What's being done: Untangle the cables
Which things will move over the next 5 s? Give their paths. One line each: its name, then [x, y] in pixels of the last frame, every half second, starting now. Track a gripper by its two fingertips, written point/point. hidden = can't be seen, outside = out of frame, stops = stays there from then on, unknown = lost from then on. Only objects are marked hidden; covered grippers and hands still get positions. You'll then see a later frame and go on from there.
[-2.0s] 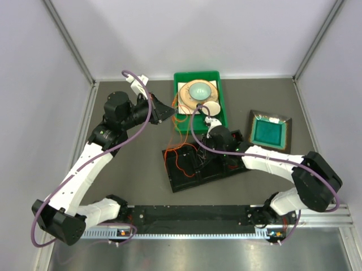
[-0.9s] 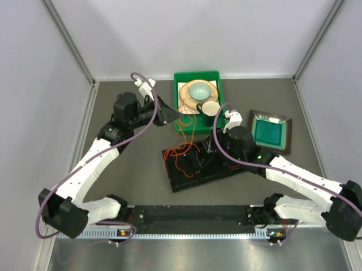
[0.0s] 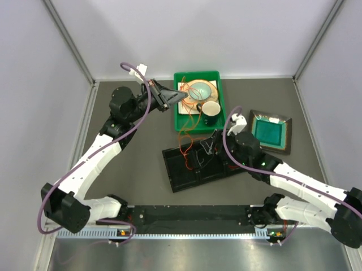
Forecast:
orange cable: [189, 120] [182, 138] [182, 153] [182, 161] [179, 164] [180, 163] [180, 162] [180, 162] [181, 161] [181, 162] [181, 165]
robot's left gripper: [187, 94]/[187, 94] [177, 118]/[177, 118] [178, 148]/[178, 148] [177, 163]/[177, 163] [178, 164]/[182, 165] [178, 147]/[184, 148] [171, 135]/[185, 134] [180, 143]/[184, 143] [181, 136]/[181, 136] [174, 153]/[174, 153] [183, 158]/[183, 158]
robot's right gripper: [202, 141]/[215, 139] [209, 140]/[213, 139] [211, 141]/[211, 141] [209, 142]/[209, 142] [203, 141]/[211, 138] [199, 138]/[207, 135] [210, 130]/[220, 129] [213, 136]/[222, 135] [213, 136]/[222, 135] [209, 139]/[219, 138] [199, 141]/[209, 139]

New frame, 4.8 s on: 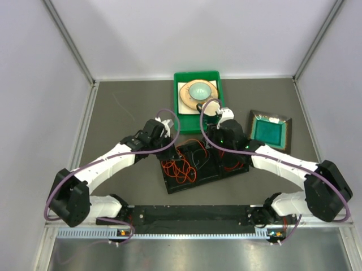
robot's left gripper: [179, 159]/[179, 159] [184, 157]/[184, 157] [180, 162]/[184, 162] [177, 146]/[184, 145] [151, 134]/[158, 131] [152, 137]/[160, 134] [164, 145]/[172, 143] [173, 150]/[173, 150] [167, 147]/[175, 146] [172, 152]/[172, 152] [172, 149]/[172, 149]
robot's right gripper: [204, 139]/[214, 137] [198, 144]/[205, 142] [201, 146]/[201, 146] [198, 133]/[198, 133] [181, 145]/[181, 145] [175, 155]/[181, 153] [182, 143]/[191, 139] [194, 138]/[205, 135] stops

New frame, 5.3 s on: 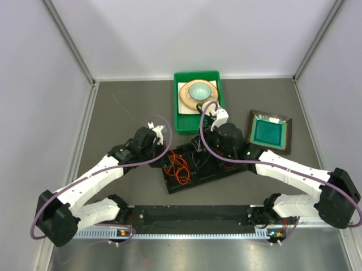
robot's left gripper: [172, 165]/[172, 165] [174, 174]/[174, 174] [175, 158]/[182, 159] [166, 149]/[174, 149] [166, 154]/[171, 154] [170, 146]/[170, 146] [172, 163]/[172, 163] [171, 154]/[181, 154] [150, 130]/[166, 128] [135, 132]/[152, 126] [136, 134]/[153, 128]
robot's right gripper: [193, 139]/[204, 136] [193, 140]/[203, 137] [193, 140]/[203, 137] [193, 140]/[203, 137] [192, 140]/[203, 137] [192, 140]/[203, 137] [192, 140]/[203, 137] [196, 139]/[211, 135] [246, 112]/[266, 117] [258, 122]/[277, 129] [257, 123]/[276, 131]

